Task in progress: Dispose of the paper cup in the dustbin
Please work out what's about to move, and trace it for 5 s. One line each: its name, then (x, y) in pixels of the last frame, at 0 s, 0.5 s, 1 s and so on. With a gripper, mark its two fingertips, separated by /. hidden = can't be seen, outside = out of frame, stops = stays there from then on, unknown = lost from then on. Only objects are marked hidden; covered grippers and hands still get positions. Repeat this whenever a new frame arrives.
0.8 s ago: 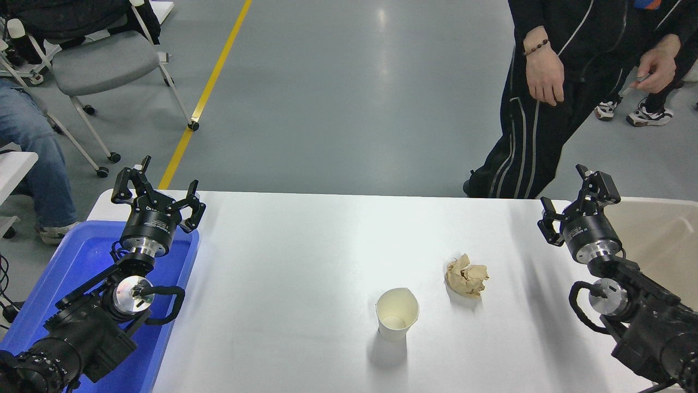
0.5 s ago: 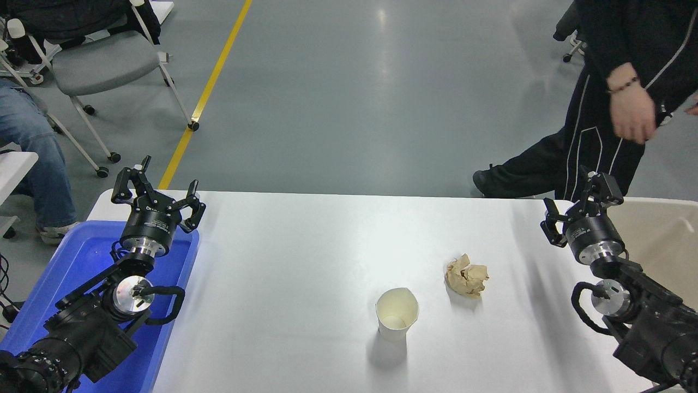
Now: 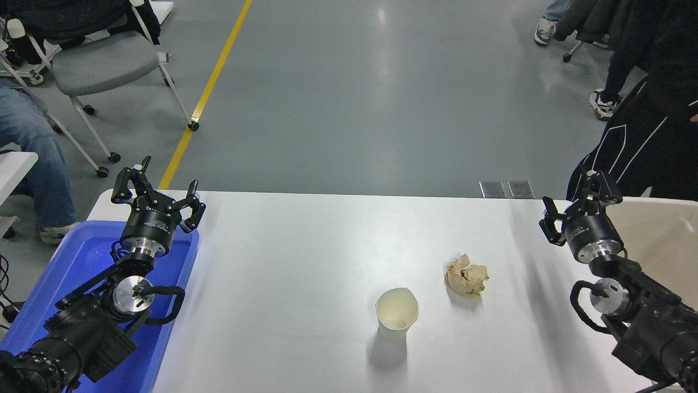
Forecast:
white paper cup: (397, 313) (397, 313) (397, 313) (397, 313) (397, 313) (397, 313) (397, 313) (398, 312) (400, 310) (408, 290) (421, 253)
robot's right gripper: (583, 163)/(549, 192) (576, 152)/(543, 184) (537, 138)/(524, 179) (470, 168)/(491, 195) (421, 273)/(455, 263) (404, 311)/(435, 286) (397, 310)/(426, 286) (399, 307)/(414, 295) (408, 297)/(408, 297) (408, 288)/(408, 288) (428, 239)/(428, 239)

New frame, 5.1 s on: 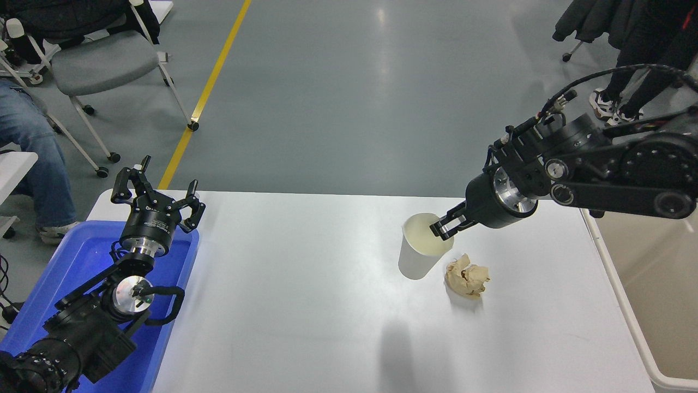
white paper cup: (424, 246) (434, 215) (512, 179) (603, 163) (653, 209) (682, 246) (688, 271) hidden hidden hidden hidden
robot's right gripper: (430, 230)/(430, 230) (443, 202)/(443, 202) (536, 167)/(536, 167) (634, 173)/(634, 173) (681, 219)/(681, 219) outside outside outside outside (656, 183)/(640, 225) (591, 112)/(557, 151)

